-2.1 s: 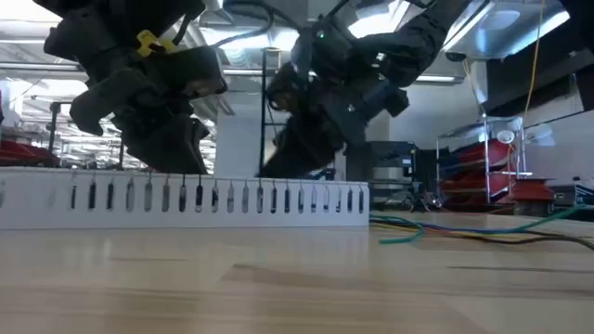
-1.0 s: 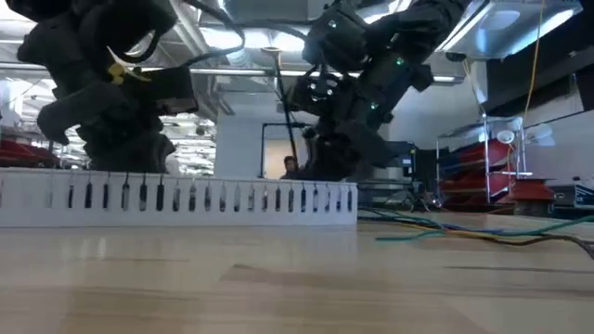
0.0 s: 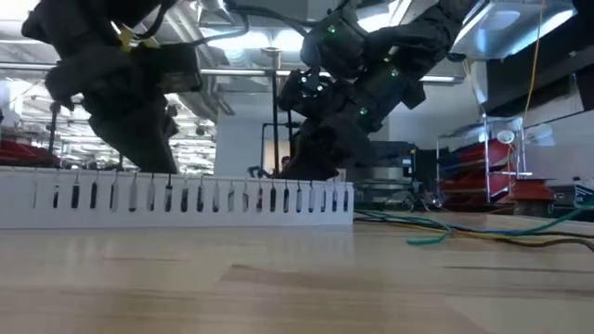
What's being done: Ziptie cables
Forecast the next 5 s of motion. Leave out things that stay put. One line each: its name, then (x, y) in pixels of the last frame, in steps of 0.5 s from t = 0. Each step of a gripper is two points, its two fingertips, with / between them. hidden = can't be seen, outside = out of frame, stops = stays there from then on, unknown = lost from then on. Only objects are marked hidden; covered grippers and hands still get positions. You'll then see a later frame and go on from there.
white slotted cable duct: (158, 200) (158, 200) (159, 200) (159, 200) (154, 200) (153, 199) (144, 199) (130, 199) (117, 198) (104, 198) (105, 197)
bundle of coloured wires: (332, 217) (332, 217) (332, 217) (332, 217) (332, 217) (332, 217) (330, 218) (322, 218) (312, 219) (302, 219) (302, 219)
long black zip tie: (277, 154) (277, 154) (277, 154) (277, 154) (275, 154) (275, 154) (275, 154) (258, 154) (231, 155) (203, 155) (204, 155)
left gripper: (182, 195)/(175, 193) (197, 192)/(190, 190) (199, 192)/(192, 190) (198, 193)/(191, 191) (185, 201)/(176, 199) (178, 207)/(169, 205) (165, 208)/(155, 206) (142, 209)/(133, 206) (121, 208)/(112, 206) (100, 208)/(91, 206) (100, 207)/(91, 205)
right gripper: (267, 190)/(265, 186) (267, 190)/(265, 186) (269, 190)/(266, 186) (268, 190)/(265, 186) (266, 190)/(263, 186) (265, 190)/(262, 186) (263, 190)/(261, 186) (262, 186)/(262, 182) (260, 179)/(265, 175) (259, 172)/(268, 168) (264, 200)/(271, 190)

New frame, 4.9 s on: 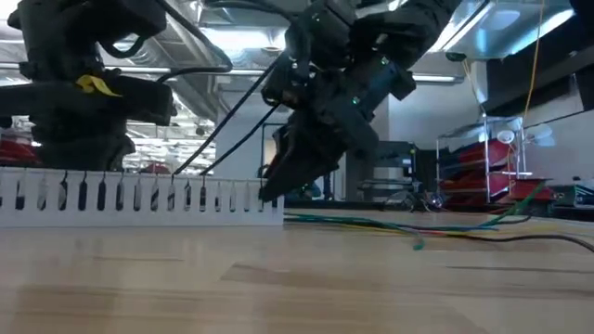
white slotted cable duct: (104, 198) (111, 197) (116, 199) (118, 199) (120, 199) (121, 196) (124, 197) (134, 198) (146, 199) (158, 199) (164, 200)
bundle of coloured wires: (302, 219) (302, 217) (295, 216) (273, 214) (250, 213) (237, 212) (234, 213) (245, 214) (260, 215) (274, 216) (280, 216)
long black zip tie: (203, 155) (206, 153) (209, 153) (176, 148) (144, 143) (118, 139) (95, 137) (108, 138) (130, 141) (151, 144) (158, 152)
left gripper: (100, 208)/(91, 206) (98, 205)/(89, 203) (98, 207)/(89, 205) (57, 206)/(49, 204) (16, 205)/(8, 203) (0, 190)/(0, 189) (0, 187)/(0, 185) (26, 170)/(23, 169) (59, 149)/(51, 148) (92, 127)/(80, 127) (108, 184)/(99, 182)
right gripper: (261, 199)/(268, 188) (275, 204)/(280, 196) (277, 200)/(281, 194) (275, 202)/(280, 195) (273, 204)/(279, 196) (274, 205)/(279, 197) (275, 204)/(281, 197) (293, 190)/(292, 184) (314, 172)/(306, 168) (336, 154)/(320, 152) (235, 112)/(230, 106)

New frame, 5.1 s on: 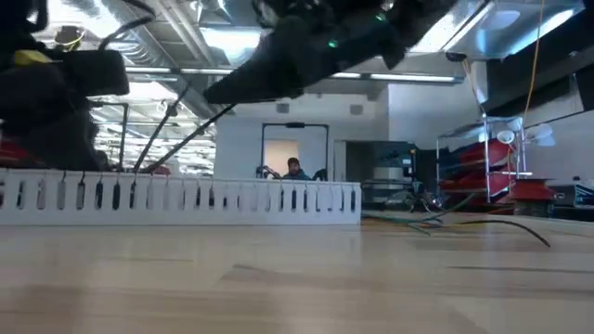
white slotted cable duct: (165, 200) (169, 200) (174, 200) (181, 200) (182, 200) (182, 200) (182, 200) (185, 200) (182, 189) (189, 200) (190, 201)
bundle of coloured wires: (281, 216) (284, 216) (290, 216) (306, 218) (310, 218) (309, 218) (308, 218) (310, 218) (313, 213) (320, 219) (320, 220)
long black zip tie: (160, 154) (157, 169) (166, 179) (175, 182) (179, 174) (181, 172) (182, 167) (180, 162) (176, 134) (177, 141) (177, 142)
left gripper: (113, 200)/(105, 198) (130, 199)/(122, 196) (140, 198)/(133, 196) (139, 198)/(132, 196) (139, 199)/(132, 197) (139, 199)/(132, 197) (139, 199)/(132, 197) (144, 196)/(137, 194) (127, 163)/(117, 160) (152, 144)/(145, 142) (171, 134)/(165, 133)
right gripper: (206, 99)/(204, 93) (194, 137)/(192, 133) (201, 177)/(198, 172) (213, 189)/(211, 181) (228, 193)/(226, 184) (239, 212)/(239, 203) (258, 187)/(254, 180) (328, 176)/(314, 173) (377, 162)/(362, 157) (421, 180)/(411, 176) (494, 198)/(479, 192)

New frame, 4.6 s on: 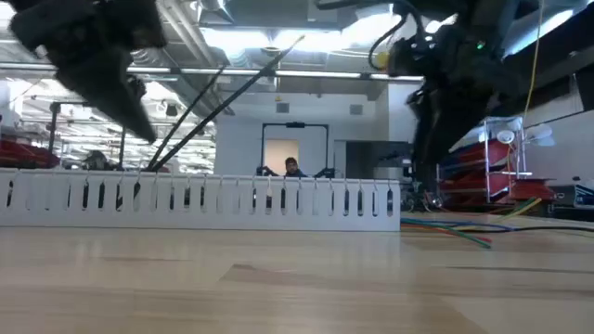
white duct cover: (560, 225) (560, 225) (560, 225) (559, 225) (557, 225) (530, 225) (515, 232) (515, 232) (515, 232) (517, 232) (520, 229)
left gripper: (155, 142)/(148, 140) (173, 133)/(167, 132) (179, 130)/(174, 129) (179, 130)/(174, 129) (180, 130)/(175, 129) (184, 121)/(178, 120) (201, 96)/(196, 95) (210, 89)/(203, 89) (223, 95)/(216, 96) stops
right gripper: (426, 183)/(417, 178) (503, 200)/(487, 193) (547, 211)/(512, 208) (540, 218)/(500, 218) (524, 219)/(493, 221) (470, 207)/(459, 205) (426, 179)/(419, 175) (418, 199)/(411, 192) (416, 179)/(388, 161) (436, 218)/(402, 223) (445, 218)/(402, 222)

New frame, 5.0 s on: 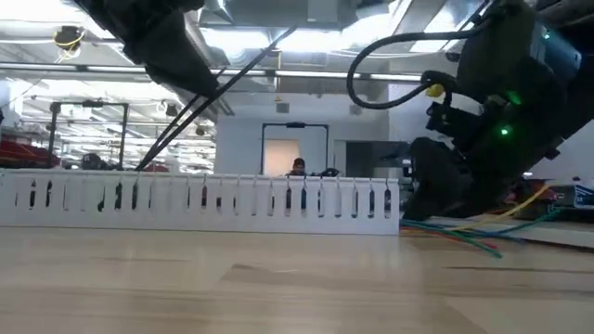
long black zip tie: (170, 137) (170, 137) (171, 137) (171, 137) (173, 137) (174, 137) (175, 137) (174, 148) (174, 159) (178, 162) (184, 163)
white duct cover: (520, 229) (516, 229) (512, 228) (512, 228) (512, 221) (499, 194) (489, 174) (484, 190) (483, 197) stops
left gripper: (219, 95)/(213, 96) (225, 79)/(219, 79) (229, 66)/(224, 66) (229, 67)/(224, 67) (230, 65)/(223, 65) (234, 56)/(220, 56) (250, 47)/(203, 58) (272, 113)/(250, 113) (285, 147)/(278, 137) (296, 162)/(291, 153) (307, 176)/(301, 170)
right gripper: (445, 218)/(402, 222) (438, 213)/(409, 211) (432, 211)/(412, 206) (428, 216)/(404, 218) (422, 212)/(401, 214) (410, 186)/(403, 180) (404, 161)/(400, 152) (413, 180)/(394, 170) (414, 189)/(392, 179) stops

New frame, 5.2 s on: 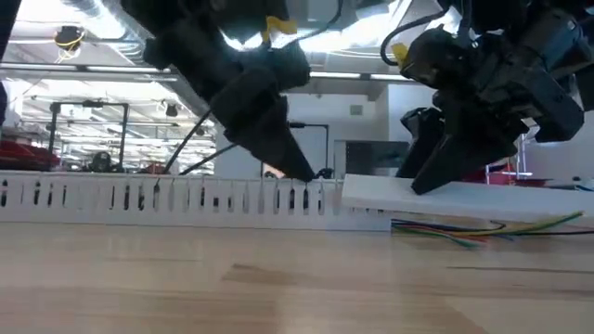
white duct cover: (483, 200) (484, 202) (485, 203) (485, 202) (486, 201) (486, 198) (487, 204) (493, 208) (495, 211) (494, 222) (497, 241)
left gripper: (311, 182)/(305, 176) (311, 229)/(301, 205) (314, 229)/(303, 207) (315, 228)/(304, 207) (316, 228)/(305, 207) (316, 228)/(305, 207) (313, 229)/(302, 207) stops
right gripper: (417, 193)/(394, 183) (414, 189)/(394, 180) (410, 172)/(389, 162) (415, 175)/(386, 150) (402, 209)/(386, 158) (407, 225)/(401, 172) (448, 227)/(447, 181) (499, 244)/(481, 190) (526, 235)/(484, 186) (512, 176)/(456, 162) (460, 151)/(422, 149)

